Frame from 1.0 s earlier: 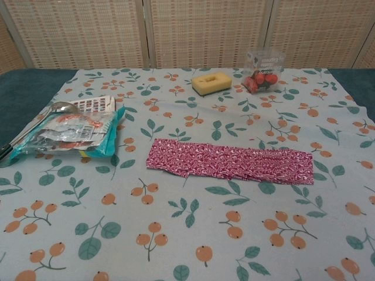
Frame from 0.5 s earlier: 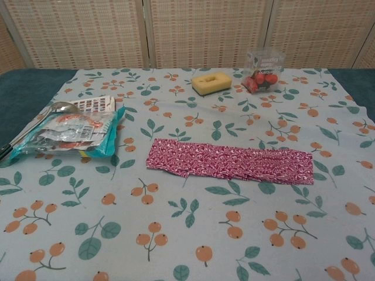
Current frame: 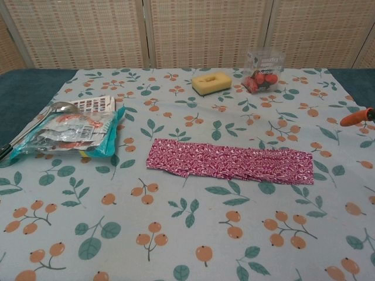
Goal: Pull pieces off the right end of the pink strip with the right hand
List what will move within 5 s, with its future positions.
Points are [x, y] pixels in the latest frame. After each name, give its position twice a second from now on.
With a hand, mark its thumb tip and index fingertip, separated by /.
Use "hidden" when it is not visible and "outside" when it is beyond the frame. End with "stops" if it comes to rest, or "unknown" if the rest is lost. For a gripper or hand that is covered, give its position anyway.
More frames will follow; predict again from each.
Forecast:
pink patterned card: [299, 167] [299, 167] [299, 167] [299, 167] [314, 170] [349, 188] [365, 205] stops
pink patterned card: [295, 167] [295, 167] [295, 167] [295, 167] [295, 167] [295, 167] [295, 167] [294, 167] [292, 164] [298, 157] [317, 147]
right robot hand: [374, 143]/[341, 124] [354, 163]/[312, 149] [343, 170]/[303, 153] [338, 176]/[300, 161] [354, 180]/[315, 167] [374, 191]/[345, 178] [368, 182]/[337, 177] [339, 177]/[307, 173] [328, 174]/[298, 169] [330, 167]/[302, 162] [347, 159]/[319, 152]

